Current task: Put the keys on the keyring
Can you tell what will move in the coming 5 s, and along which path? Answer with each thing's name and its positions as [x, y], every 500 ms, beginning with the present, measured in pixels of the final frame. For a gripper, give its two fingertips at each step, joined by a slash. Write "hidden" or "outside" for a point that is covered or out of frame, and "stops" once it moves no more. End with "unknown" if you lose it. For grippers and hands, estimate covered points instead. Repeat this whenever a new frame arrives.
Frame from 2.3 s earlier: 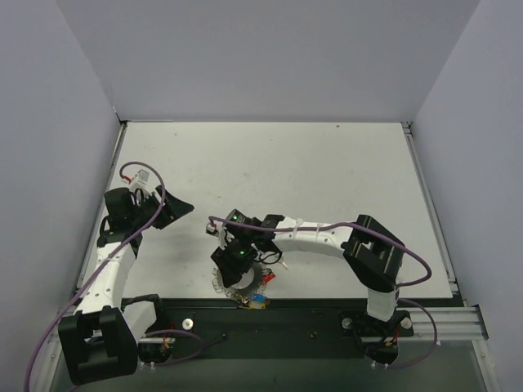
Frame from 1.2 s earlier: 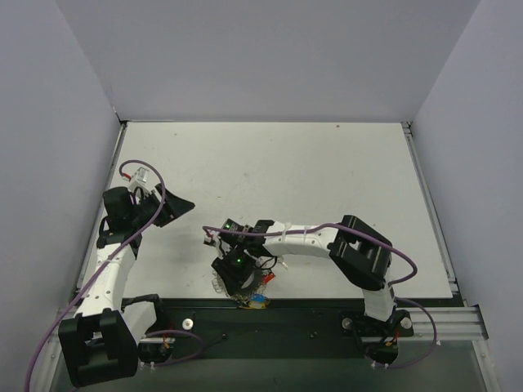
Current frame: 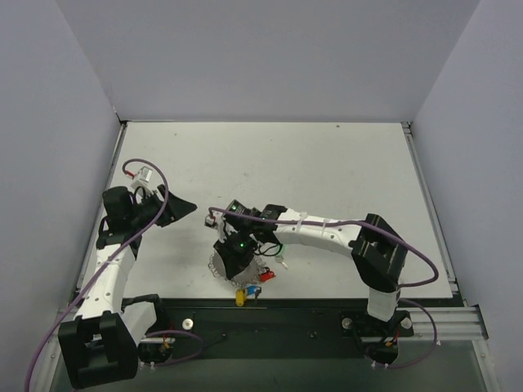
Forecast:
metal keyring disc with tagged keys: [237, 265] [239, 242] [245, 240] [247, 246] [245, 239] [245, 236] [246, 234] [246, 235] [246, 235] [247, 237] [250, 237]
robot's left gripper: [187, 210]/[197, 205] [220, 206]/[227, 213] [237, 215]/[240, 223] [245, 234]/[246, 242] [243, 220]/[244, 234] [245, 207]/[242, 221] [246, 207]/[243, 216] [247, 207]/[246, 217] [249, 220]/[249, 228] [252, 223]/[252, 223] [250, 224]/[250, 224]
robot's right gripper: [229, 277]/[229, 277] [238, 235]/[238, 235] [242, 232]/[242, 232] [246, 223]/[246, 223] [245, 220]/[245, 220] [246, 222]/[246, 222] [247, 221]/[247, 221] [248, 220]/[248, 220] [248, 219]/[248, 219] [249, 217]/[249, 217] [261, 223]/[261, 201]

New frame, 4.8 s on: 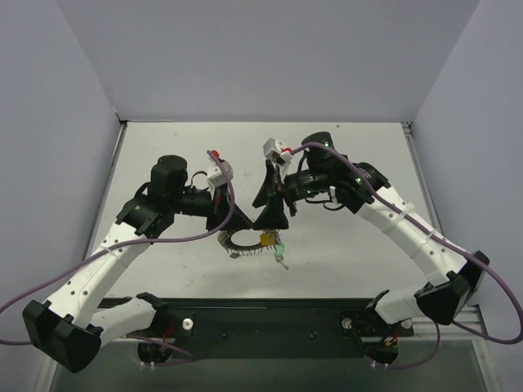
metal keyring disc with tagged keys: [248, 240] [253, 233] [254, 229] [257, 233] [262, 241] [264, 243] [265, 241] [264, 239] stops
robot's left gripper: [251, 224]/[251, 224] [249, 219]/[249, 219] [250, 216]/[250, 216] [244, 190]/[247, 210] [255, 215]/[255, 224] [259, 229]/[259, 233] [259, 228]/[259, 228] [252, 217]/[252, 217] [258, 212]/[259, 225] [259, 226]/[259, 232] [262, 232]/[262, 232]
robot's right gripper: [253, 225]/[252, 207] [259, 219]/[258, 202] [255, 215]/[255, 215] [257, 222]/[257, 221] [262, 229]/[262, 228] [263, 231]/[263, 231] stops

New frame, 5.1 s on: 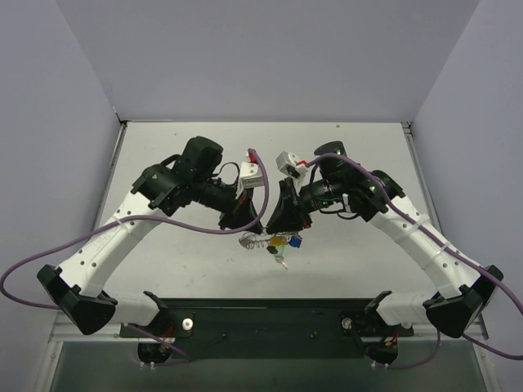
metal keyring disc with tagged keys: [269, 238] [265, 238] [262, 238] [260, 238] [260, 240] [262, 238] [262, 235] [256, 234] [256, 239] stops
robot's left gripper: [262, 231]/[262, 231] [257, 224]/[257, 224] [251, 216]/[251, 216] [245, 199]/[245, 201] [247, 206]/[250, 227] [256, 223]/[257, 231] [258, 227]/[258, 227] [254, 217]/[254, 217] [254, 199]/[254, 199] [250, 208]/[251, 221] [252, 227]/[253, 235]
robot's right gripper: [266, 230]/[266, 230] [263, 224]/[263, 224] [259, 219]/[259, 219] [262, 230]/[262, 229] [262, 229]/[262, 229] [262, 228]/[262, 228] [262, 227]/[262, 227] [259, 223]/[259, 223] [259, 228]/[259, 228] stops

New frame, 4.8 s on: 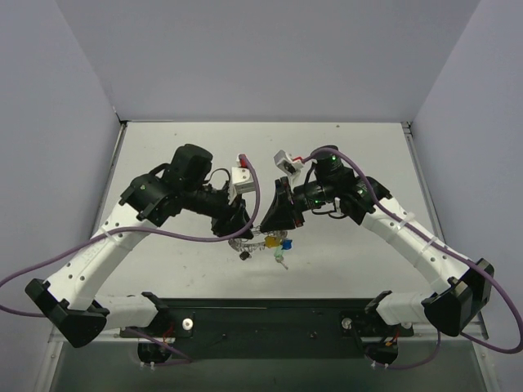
metal keyring disc with tagged keys: [258, 238] [258, 237] [258, 234] [258, 234] [257, 230] [258, 233] [260, 241] [262, 227] [262, 230] [265, 240] [266, 243]
robot's left gripper: [252, 227]/[254, 237] [254, 228]/[255, 233] [257, 226]/[258, 227] [259, 222]/[260, 223] [260, 216]/[260, 217] [253, 210]/[253, 210] [247, 189]/[247, 191] [244, 195]/[258, 219] [221, 194]/[234, 214] [240, 215]/[239, 235] [256, 230]/[254, 244]
robot's right gripper: [261, 228]/[261, 228] [261, 228]/[261, 227] [261, 227]/[261, 226] [262, 226]/[262, 226] [265, 223]/[265, 223] [261, 219]/[261, 218] [264, 231]/[264, 230] [263, 213]/[263, 213] [270, 220]/[270, 220] [277, 233]/[277, 232] [278, 233]/[277, 232]

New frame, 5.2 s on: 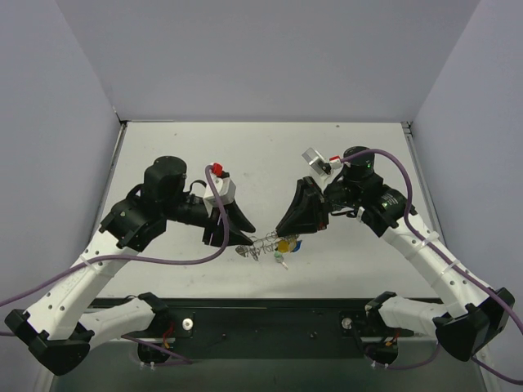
metal keyring disc with tagged keys: [266, 243] [269, 239] [266, 239] [256, 255] [241, 285] [239, 286] [239, 286] [239, 286] [258, 283] [272, 282] [273, 283]
key with green tag: [281, 256] [281, 256] [281, 256] [281, 256] [281, 256] [281, 256] [281, 256] [281, 256] hidden hidden [341, 278]
robot's left gripper: [255, 230]/[254, 242] [254, 235]/[254, 235] [252, 230]/[252, 230] [252, 223]/[252, 223] [249, 217]/[249, 217] [211, 208]/[224, 214] [182, 212]/[201, 208] [182, 208]/[200, 204] [180, 205]/[199, 200] stops
robot's right gripper: [278, 233]/[277, 232] [278, 232]/[277, 232] [277, 231]/[277, 231] [279, 234]/[273, 218] [275, 229]/[272, 206] [246, 274]/[255, 252] [230, 316]/[237, 296] [233, 322]/[238, 303] [237, 305]/[239, 300] [240, 273]/[243, 267] [245, 238]/[255, 227]

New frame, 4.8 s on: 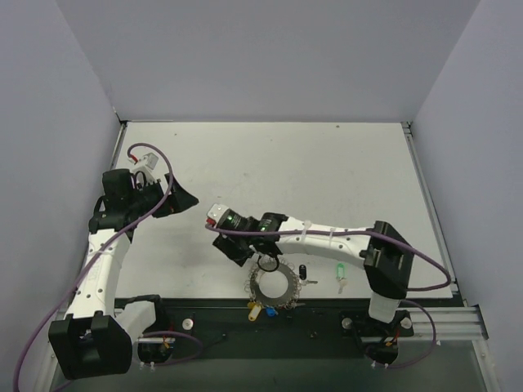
robot's left gripper: [178, 204]/[198, 200] [180, 206]/[199, 200] [182, 210]/[201, 204] [196, 215]/[214, 211] [230, 262]/[239, 261] [236, 275]/[243, 274] [239, 280]/[244, 279] [242, 283]/[246, 283] [245, 282]/[248, 282] [250, 281]/[250, 281] [251, 267]/[251, 267]
robot's right gripper: [237, 256]/[245, 244] [257, 242]/[267, 234] [260, 256]/[268, 249] [251, 277]/[258, 268] [268, 249]/[275, 243] [279, 237]/[287, 234] [279, 238]/[287, 234] [279, 239]/[286, 235] [279, 239]/[286, 235] [278, 239]/[286, 235] [274, 241]/[282, 235]

